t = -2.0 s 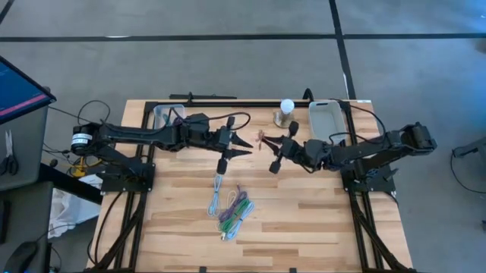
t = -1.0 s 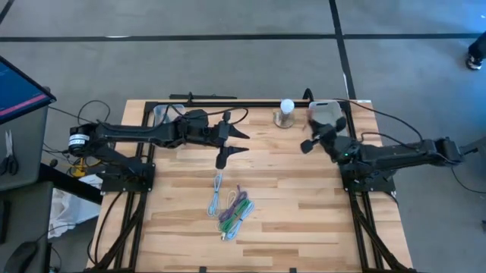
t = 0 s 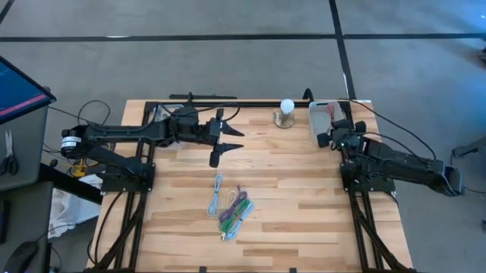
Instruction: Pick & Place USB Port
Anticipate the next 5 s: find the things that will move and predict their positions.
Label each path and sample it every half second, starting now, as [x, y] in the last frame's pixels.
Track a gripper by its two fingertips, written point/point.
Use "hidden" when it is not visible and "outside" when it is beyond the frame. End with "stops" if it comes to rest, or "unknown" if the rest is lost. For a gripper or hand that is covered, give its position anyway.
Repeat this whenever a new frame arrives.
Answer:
slim reddish-brown clip: [332, 114] [332, 115] [329, 119] [323, 124] stops
robot's left gripper: [244, 136]/[243, 146] [244, 137]/[243, 146] [244, 137]/[243, 147] [244, 137]/[243, 147] [241, 138]/[240, 148] [243, 134]/[242, 144] [240, 133]/[239, 142] [204, 137]/[203, 142] [196, 136]/[196, 142] stops
robot's right gripper: [332, 122]/[332, 122] [333, 123]/[333, 123] [331, 124]/[333, 124] [332, 122]/[334, 121] [306, 121]/[307, 119] [305, 121]/[306, 119] [303, 126]/[304, 124] [279, 149]/[279, 146] [261, 169]/[260, 166] [252, 181]/[249, 174] [236, 171]/[234, 166]

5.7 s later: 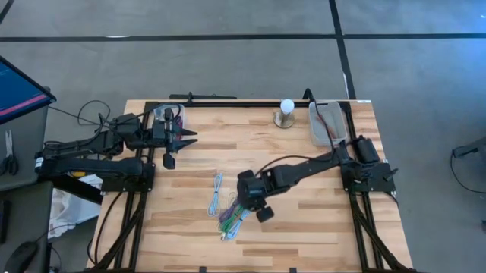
green bundled USB cable: [234, 217] [234, 217] [235, 218] [235, 217] [233, 210] [231, 198] [232, 180] [257, 149] [292, 118] [308, 112] [316, 110]
robot's right gripper: [247, 204]/[245, 199] [242, 210]/[240, 204] [243, 213]/[240, 208] [241, 210]/[241, 210] [242, 207]/[242, 207] [241, 192]/[241, 192] [239, 178]/[239, 178] [268, 147]/[268, 147] [302, 125]/[302, 125] [317, 121]/[317, 121] [324, 120]/[324, 120]

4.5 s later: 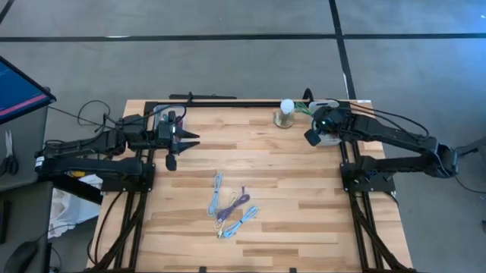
green bundled USB cable: [308, 112] [316, 110] [318, 110] [319, 111] [321, 112] [321, 116] [320, 121] [321, 125] stops
robot's right gripper: [317, 121]/[317, 121] [324, 120]/[324, 120] [327, 121]/[327, 121] [328, 121]/[328, 121] [332, 119]/[332, 119] [331, 122]/[331, 122] [330, 124]/[330, 124] [325, 124]/[328, 122] [323, 109]/[323, 109] [308, 130]/[308, 130] [304, 148]/[304, 148]

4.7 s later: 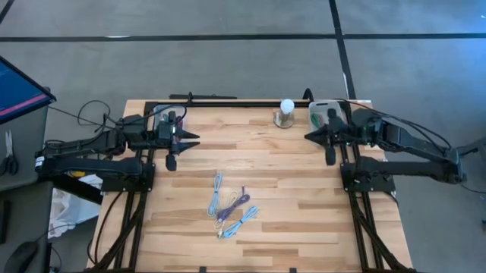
purple bundled USB cable: [233, 206] [233, 206] [233, 206] [233, 206] [233, 206] [233, 206] [233, 206] [233, 206] [233, 206] [232, 204] [240, 185]
robot's right gripper: [305, 137]/[305, 137] [305, 155]/[305, 155] [305, 155]/[305, 155] [301, 155]/[301, 155] [287, 159]/[287, 156] [266, 182]/[265, 174] [256, 199]/[255, 192] [249, 203]/[248, 196] [247, 205]/[246, 198] [246, 201]/[246, 200] [252, 181]/[252, 180]

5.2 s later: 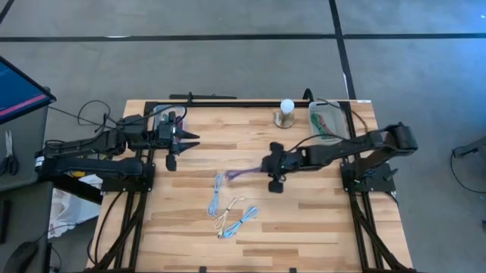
purple bundled USB cable: [245, 172] [271, 144] [300, 125] [311, 112] [319, 110] [325, 108] [329, 124] [327, 127] [327, 127] [326, 127] hidden
robot's right gripper: [260, 172]/[260, 171] [286, 149]/[286, 148] [317, 134]/[317, 134] [328, 125]/[328, 125] [337, 119]/[338, 119] [335, 122]/[336, 122] [340, 135]/[341, 135] [335, 133]/[336, 133] [333, 133]/[336, 132] [327, 130]/[331, 129] [291, 126]/[294, 124]

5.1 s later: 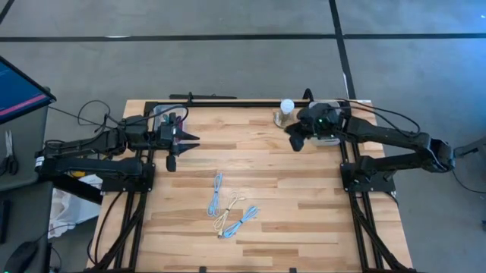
light blue bundled USB cable: [240, 222] [240, 222] [240, 222] [240, 222] [240, 222] [240, 222] [240, 216] [239, 203] [249, 176] [273, 146] [296, 124]
robot's right gripper: [284, 131]/[286, 128] [271, 147]/[271, 144] [256, 185]/[255, 180] [254, 199]/[252, 190] [255, 218]/[251, 210] [255, 215]/[252, 208] [254, 211]/[254, 210] [252, 197]/[252, 197] [264, 171]/[264, 171] [289, 150]/[290, 150] [323, 127]/[323, 127]

